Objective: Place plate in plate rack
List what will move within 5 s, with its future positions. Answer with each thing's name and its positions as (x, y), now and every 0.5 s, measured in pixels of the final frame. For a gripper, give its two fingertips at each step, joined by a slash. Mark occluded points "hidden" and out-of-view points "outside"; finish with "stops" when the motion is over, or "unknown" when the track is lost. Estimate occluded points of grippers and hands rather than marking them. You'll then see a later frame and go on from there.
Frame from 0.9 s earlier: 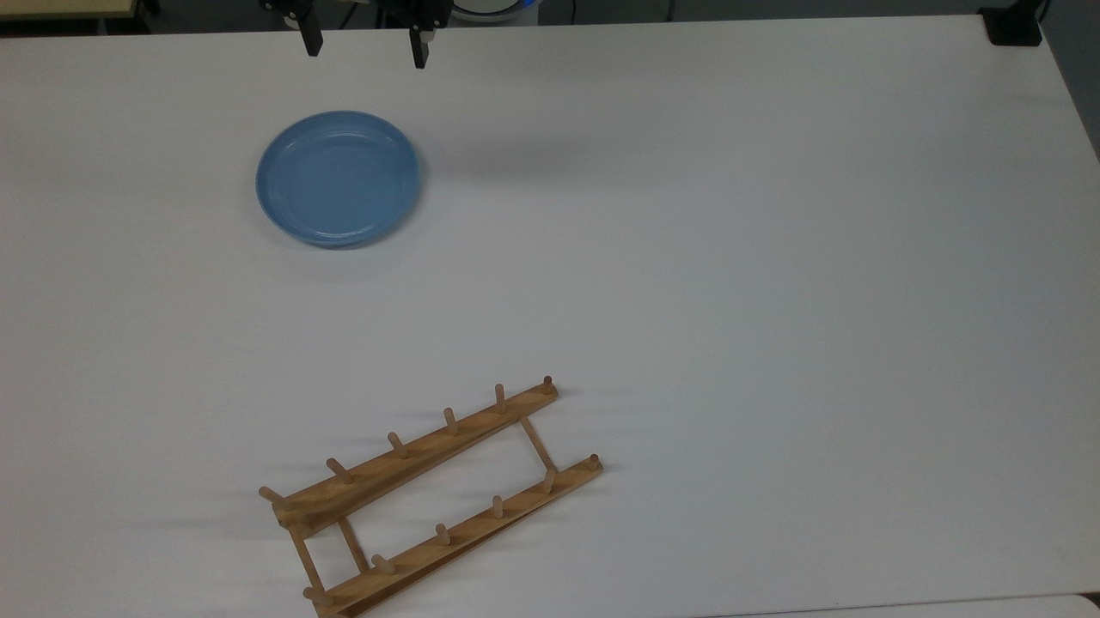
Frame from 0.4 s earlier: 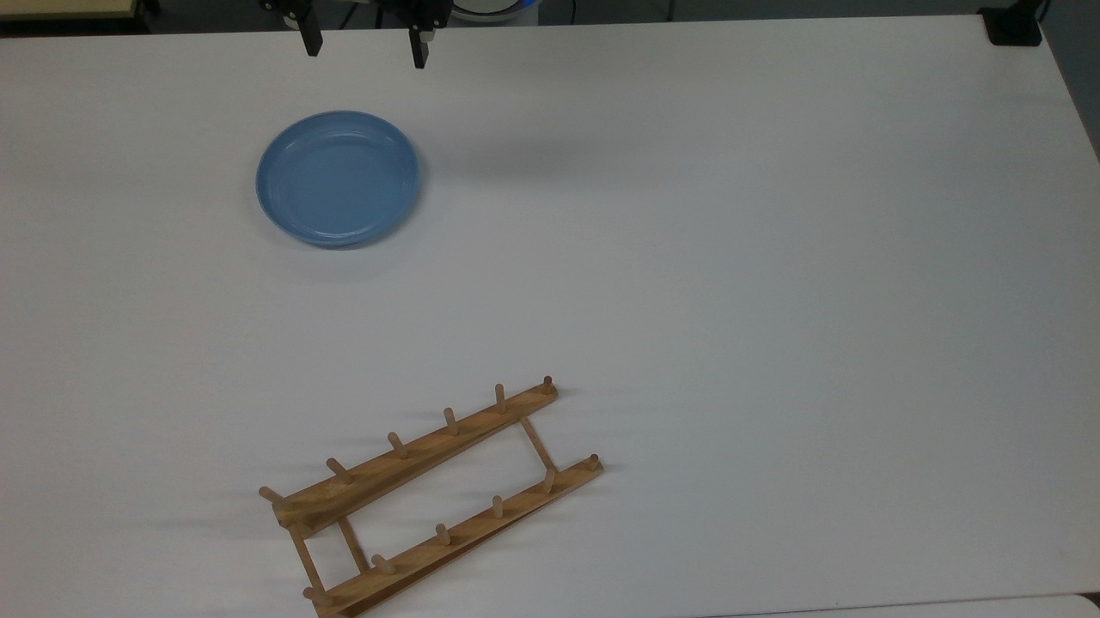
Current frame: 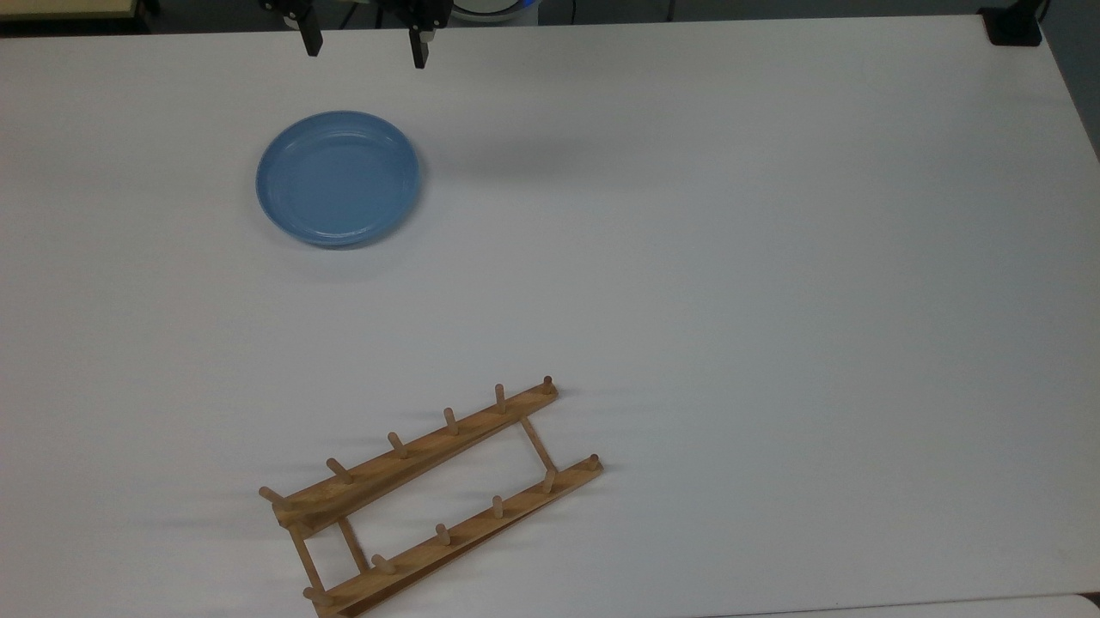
blue plate: (339, 179) (339, 179) (339, 179) (339, 179) (339, 179) (337, 179) (350, 214) (344, 213) (307, 240) (268, 288) (232, 368)
gripper: (322, 54)/(419, 66) (308, 56)/(408, 59) (223, 69)/(315, 64) (187, 151)/(265, 142) (221, 191)/(291, 184) (243, 207)/(286, 206) (273, 219)/(278, 219) (260, 203)/(264, 203) (215, 179)/(219, 179) (166, 224)/(171, 226) (122, 266)/(128, 269)

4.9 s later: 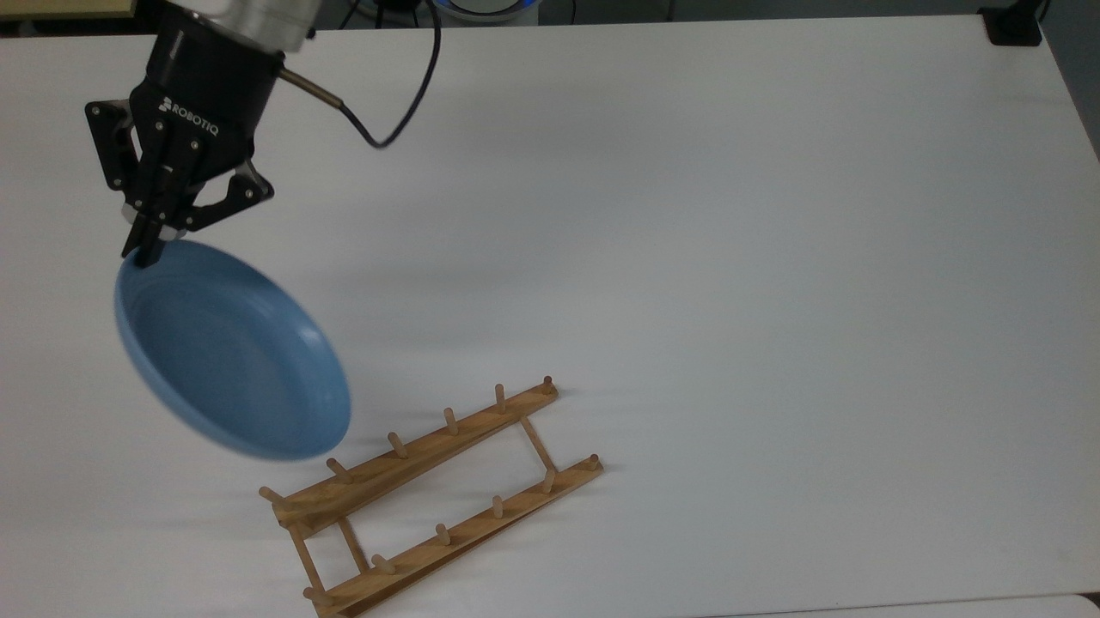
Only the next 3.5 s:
blue plate: (232, 350) (232, 439) (256, 486) (280, 513) (292, 507) stops
gripper: (133, 257)/(138, 260) (133, 327)/(138, 331) (167, 377)/(173, 381) (199, 412)/(204, 416) (193, 412)/(225, 436) (170, 381)/(245, 440) (183, 271)/(258, 336) (342, 127)/(395, 188)

